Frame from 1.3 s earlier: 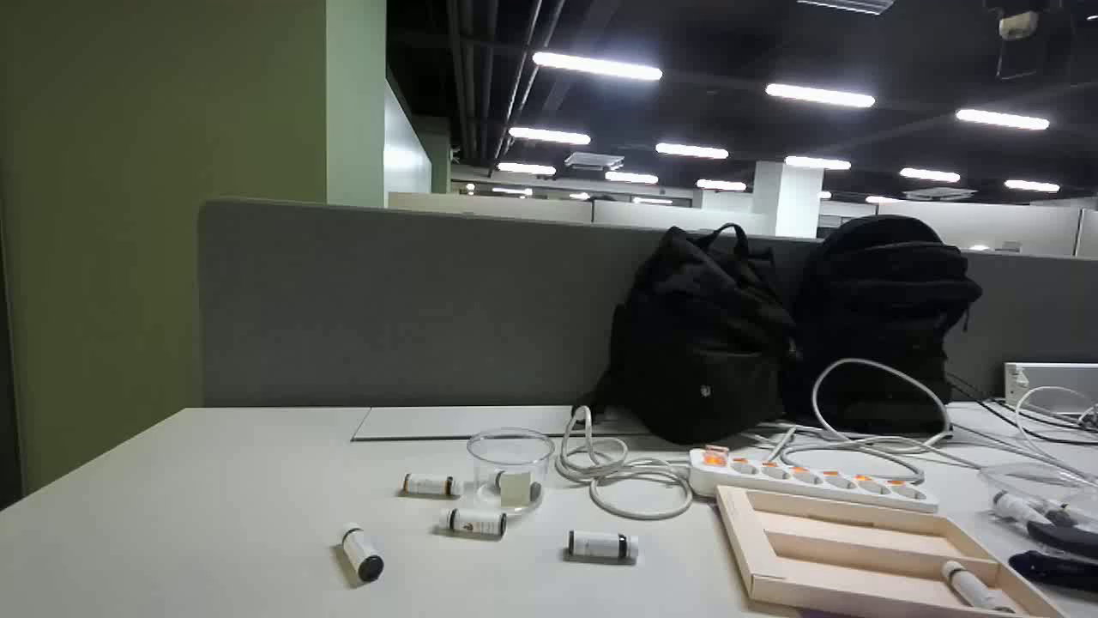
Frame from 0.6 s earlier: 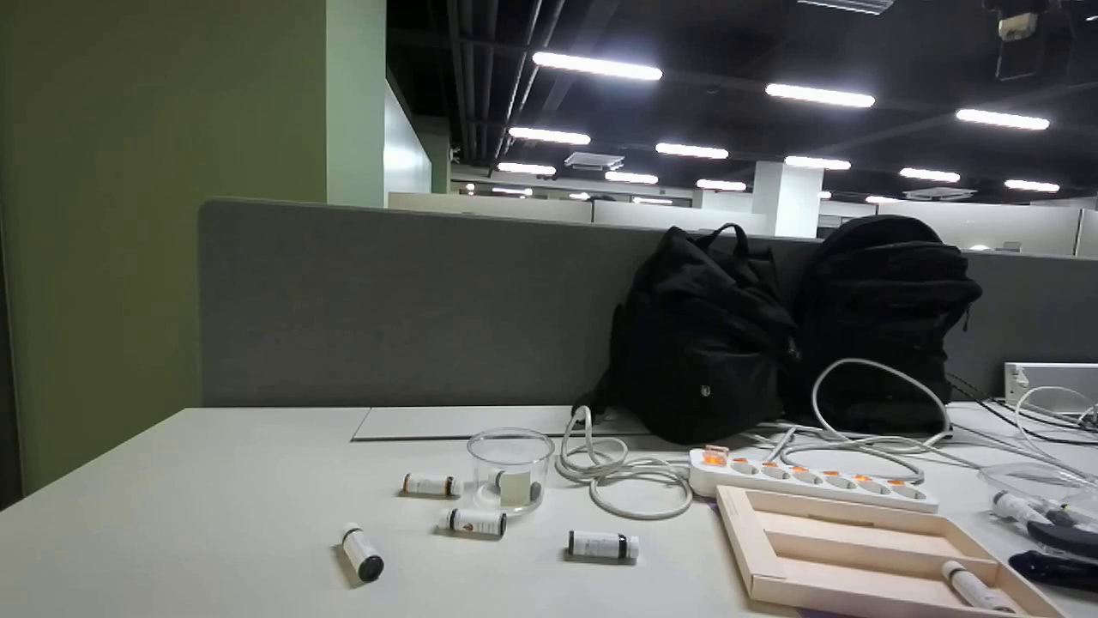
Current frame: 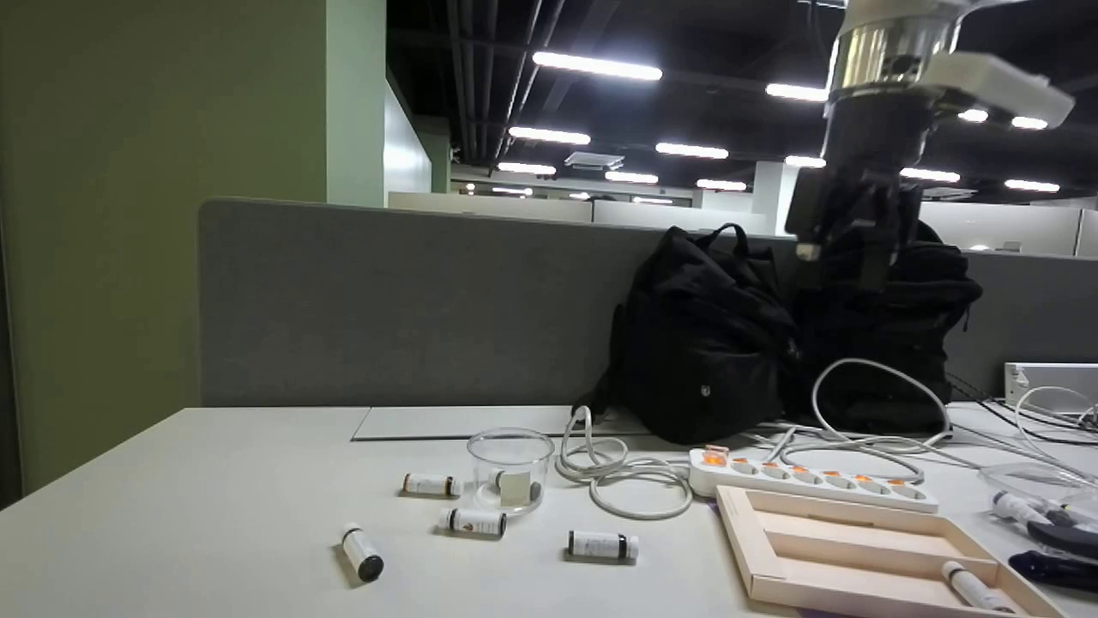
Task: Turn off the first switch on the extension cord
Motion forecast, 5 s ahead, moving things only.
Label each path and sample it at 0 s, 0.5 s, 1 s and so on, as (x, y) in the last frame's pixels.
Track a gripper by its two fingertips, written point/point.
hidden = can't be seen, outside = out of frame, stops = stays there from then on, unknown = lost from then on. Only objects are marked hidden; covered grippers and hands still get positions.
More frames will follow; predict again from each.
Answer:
black two-finger gripper: (817, 288)/(871, 290) (725, 382)/(754, 389) (709, 421)/(721, 424) (703, 435)/(715, 436) (707, 431)/(721, 433) (709, 438)/(723, 439) (705, 446)/(719, 448) (703, 446)/(718, 448) (702, 446)/(717, 448) (708, 444)/(723, 446) (711, 447)/(727, 448)

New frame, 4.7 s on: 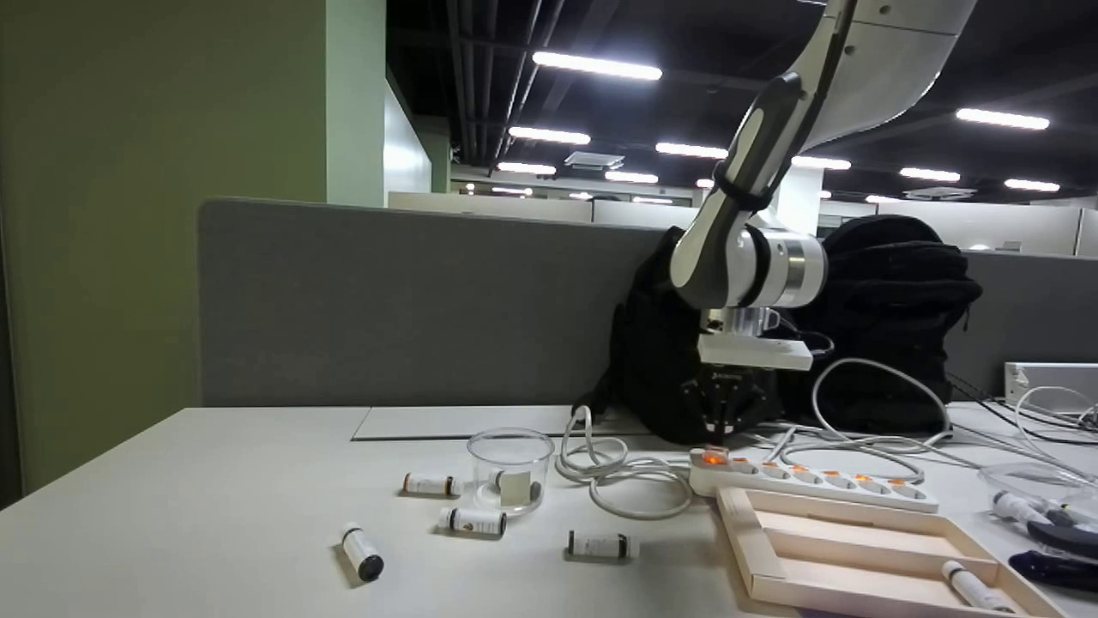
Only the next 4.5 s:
white power strip with orange switches: (810, 486) (810, 486) (810, 486) (810, 486) (810, 486) (805, 485) (799, 485) (793, 484) stops
black two-finger gripper: (710, 445)/(726, 446) (712, 448)/(727, 450) (710, 450)/(725, 451) (709, 451)/(722, 453) (706, 453)/(720, 453) (702, 453)/(715, 453) (699, 453)/(710, 452) (695, 453)/(705, 452) (663, 412)/(703, 407) (629, 369)/(700, 359)

